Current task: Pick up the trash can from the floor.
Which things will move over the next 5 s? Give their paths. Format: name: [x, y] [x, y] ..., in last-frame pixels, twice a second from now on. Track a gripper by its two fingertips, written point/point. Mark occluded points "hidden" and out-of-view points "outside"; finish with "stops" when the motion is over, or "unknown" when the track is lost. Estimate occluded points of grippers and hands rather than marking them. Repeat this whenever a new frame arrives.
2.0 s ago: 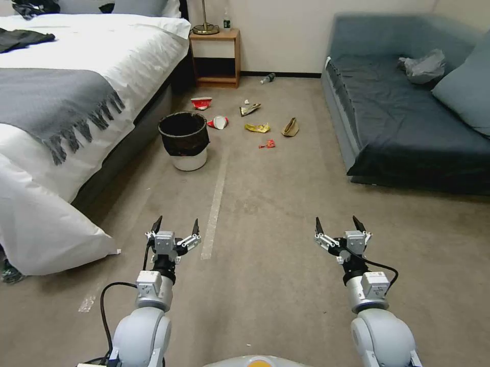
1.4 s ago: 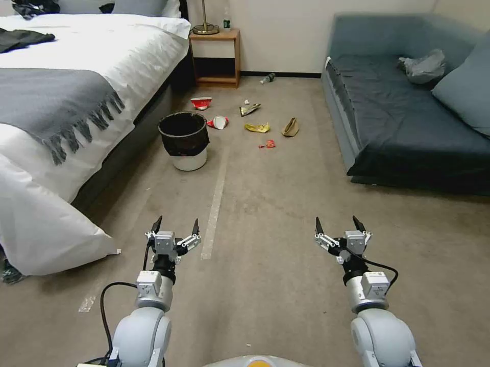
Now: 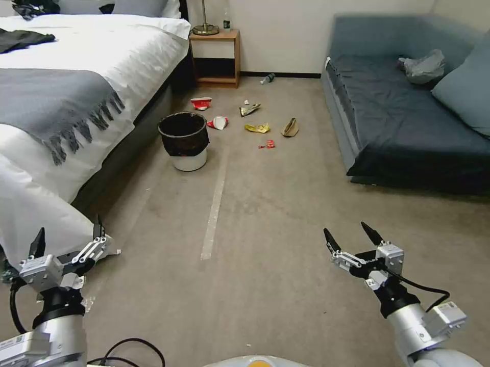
white trash can with black liner: [185, 141] [185, 141] [200, 140] [215, 138] [216, 138] [216, 138] [216, 139] [216, 144] [215, 152] [214, 161] [210, 173]

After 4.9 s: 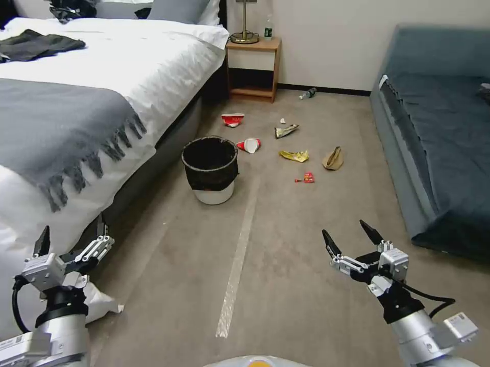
white trash can with black liner: [211, 170] [207, 186] [204, 200] [201, 217] [195, 237] stops
robot's left gripper: [46, 225]/[100, 210] [46, 226]/[100, 210] [46, 226]/[100, 211] [45, 226]/[99, 210] [46, 225]/[99, 210] [47, 218]/[97, 202] [57, 218]/[101, 202] [116, 211]/[148, 203] [142, 219]/[169, 209] [152, 233]/[179, 223] [164, 233]/[176, 228]
robot's right gripper: [362, 221]/[325, 230] [361, 221]/[324, 231] [361, 221]/[325, 231] [361, 221]/[324, 231] [361, 220]/[325, 230] [359, 219]/[323, 229] [342, 212]/[310, 225] [340, 212]/[307, 225] stops

